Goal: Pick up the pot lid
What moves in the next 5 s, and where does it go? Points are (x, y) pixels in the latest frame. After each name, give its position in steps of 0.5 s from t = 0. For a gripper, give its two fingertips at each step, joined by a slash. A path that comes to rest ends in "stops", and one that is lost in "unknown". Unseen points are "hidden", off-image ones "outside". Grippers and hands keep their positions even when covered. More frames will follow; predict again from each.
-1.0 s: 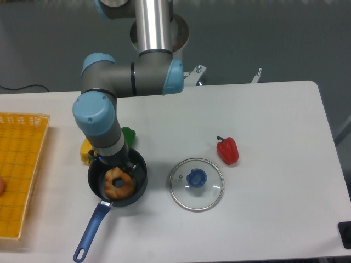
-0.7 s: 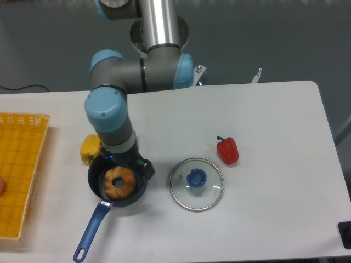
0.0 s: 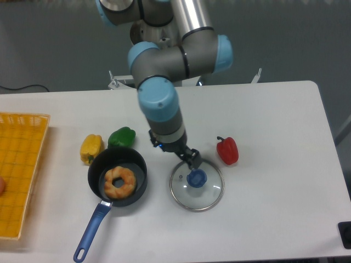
gripper: (192, 165)/(168, 149) (204, 163)/(181, 146) (214, 172)/(190, 155) (215, 183)/(190, 167) (212, 189)/(188, 172) (210, 190)/(188, 171) (206, 188)/(185, 169) (206, 187)/(185, 169) (206, 188)/(185, 169) (205, 187)/(187, 171) (203, 186)/(188, 173)

